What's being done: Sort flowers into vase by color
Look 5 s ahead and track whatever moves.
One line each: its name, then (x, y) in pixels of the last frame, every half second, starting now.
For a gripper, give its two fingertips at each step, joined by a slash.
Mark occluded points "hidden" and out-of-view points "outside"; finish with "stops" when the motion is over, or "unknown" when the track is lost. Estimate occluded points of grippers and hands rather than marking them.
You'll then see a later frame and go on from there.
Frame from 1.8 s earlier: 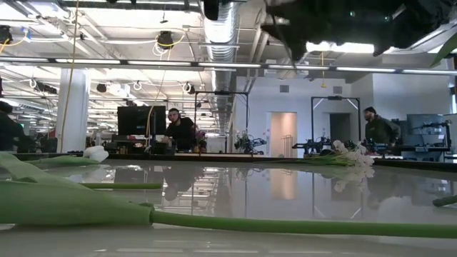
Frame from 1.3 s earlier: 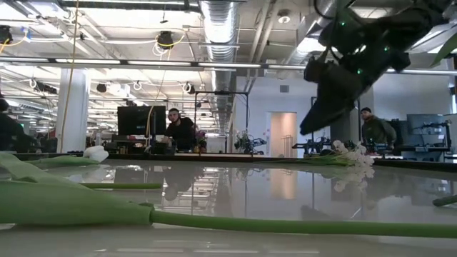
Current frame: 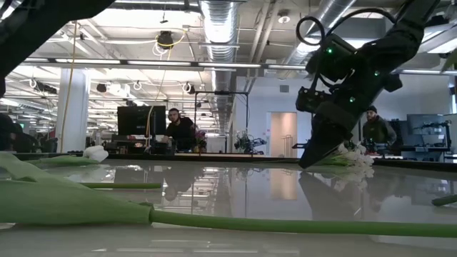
robot's left gripper: outside outside outside outside outside outside (281, 2)/outside (274, 8)/(271, 2) (253, 15)/(249, 8) (208, 25)/(206, 19) (134, 59)/(128, 52)
robot's right gripper: (299, 166)/(301, 168) (300, 164)/(300, 167) (300, 164)/(300, 167) (305, 169)/(305, 171) (308, 143)/(308, 148) (297, 43)/(286, 65) outside outside outside outside outside/(304, 24)

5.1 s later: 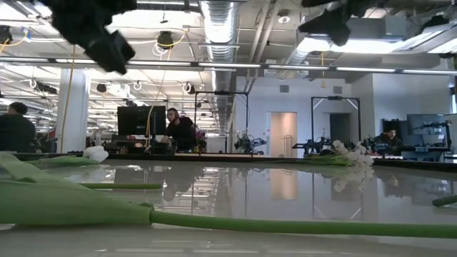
red tulip: (50, 182) (50, 182) (50, 182) (50, 182) (55, 181) (105, 109) (168, 68) (204, 64) (216, 56) (215, 52) (218, 40)
robot's left gripper: (124, 73)/(117, 67) (68, 107)/(58, 101) (19, 147)/outside outside outside (108, 96)/(108, 96) (205, 60)/(205, 60) (241, 52)/(241, 52) (244, 48)/(244, 48) (242, 50)/(242, 50) (240, 52)/(242, 47)
robot's right gripper: (300, 7)/(298, 31) (283, 18)/(280, 43) (285, 16)/(281, 41) (289, 7)/(284, 36) outside/(298, 17) outside/(299, 13) outside (281, 48)/(275, 35) (266, 61)/(264, 44) (261, 54)/(259, 47) (270, 70)/(270, 69)

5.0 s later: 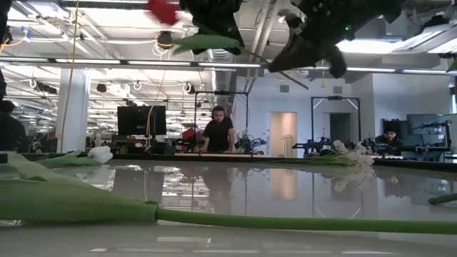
red tulip: (218, 40) (274, 22) (331, 4) (312, 4) (306, 4) hidden hidden hidden hidden hidden hidden
robot's left gripper: (240, 52)/(242, 47) (234, 43)/(236, 41) outside outside outside outside outside outside outside outside outside
robot's right gripper: (270, 70)/(270, 69) (296, 5)/(295, 5) outside outside outside outside outside outside/(339, 4) outside/(369, 20) outside/(387, 15) outside/(388, 12)

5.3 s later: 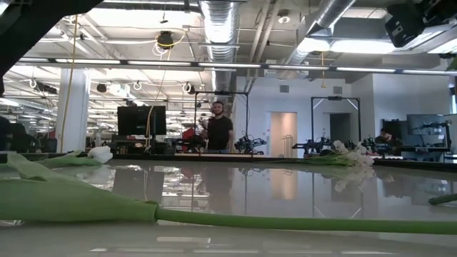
bunch of small white flowers: (336, 156) (336, 156) (336, 156) (336, 156) (336, 156) (336, 156) (336, 156) (336, 156) (336, 156) (339, 156) (294, 103)
robot's left gripper: outside outside outside outside outside outside (185, 55)/(185, 55) (185, 81)/(182, 78) (185, 80)/(181, 77) (184, 82)/(183, 72) (181, 79)/(182, 61)
robot's right gripper: outside/(388, 10) outside/(388, 10) outside/(388, 10) outside/(388, 11) outside (322, 1)/(312, 23) (288, 91)/(292, 100) (277, 143)/(281, 143) (277, 165)/(280, 163) (275, 149)/(275, 149) (242, 63)/(242, 63)

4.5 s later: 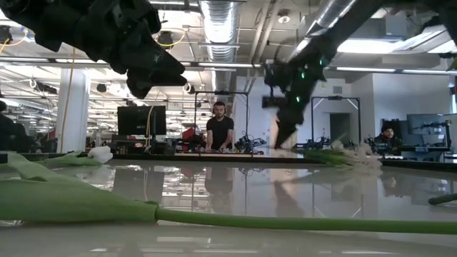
bunch of small white flowers: (339, 156) (294, 103) (265, 85) (260, 109) (263, 145) (264, 159) (264, 159) (266, 153) (275, 123) (218, 4) hidden
robot's left gripper: (184, 82)/(183, 72) (181, 79)/(182, 61) (183, 49)/(182, 28) (177, 75)/(179, 56) (176, 75)/(178, 56) (197, 108)/(197, 106) (213, 154)/(210, 157) (212, 167)/(209, 169) (217, 127)/(217, 127) (176, 31)/(176, 31) outside
robot's right gripper: (275, 149)/(275, 149) (242, 63)/(242, 63) (226, 57)/(226, 56) (211, 59)/(211, 58) (210, 56)/(210, 56) (247, 99)/(246, 99) (313, 107)/(312, 107) (325, 120)/(324, 120) (318, 108)/(317, 108) (307, 86)/(306, 86) (281, 63)/(280, 64)

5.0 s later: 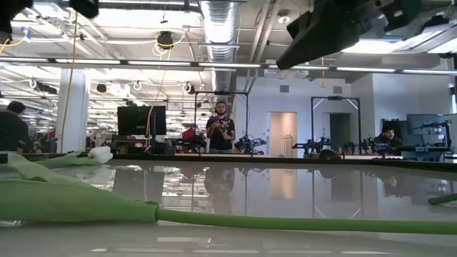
bunch of small white flowers: hidden hidden hidden hidden hidden hidden hidden hidden hidden (96, 131) (122, 147)
clear glass vase: hidden hidden hidden hidden hidden hidden hidden hidden hidden (11, 137) (29, 148)
robot's right gripper: (281, 63)/(280, 64) (273, 62)/(273, 62) (271, 65)/(271, 66) (270, 66)/(270, 67) (272, 65)/(272, 66) (273, 65)/(273, 65) (273, 65)/(273, 65) (273, 65)/(273, 65) (287, 69)/(287, 69) (288, 66)/(288, 66) (289, 65)/(288, 65)

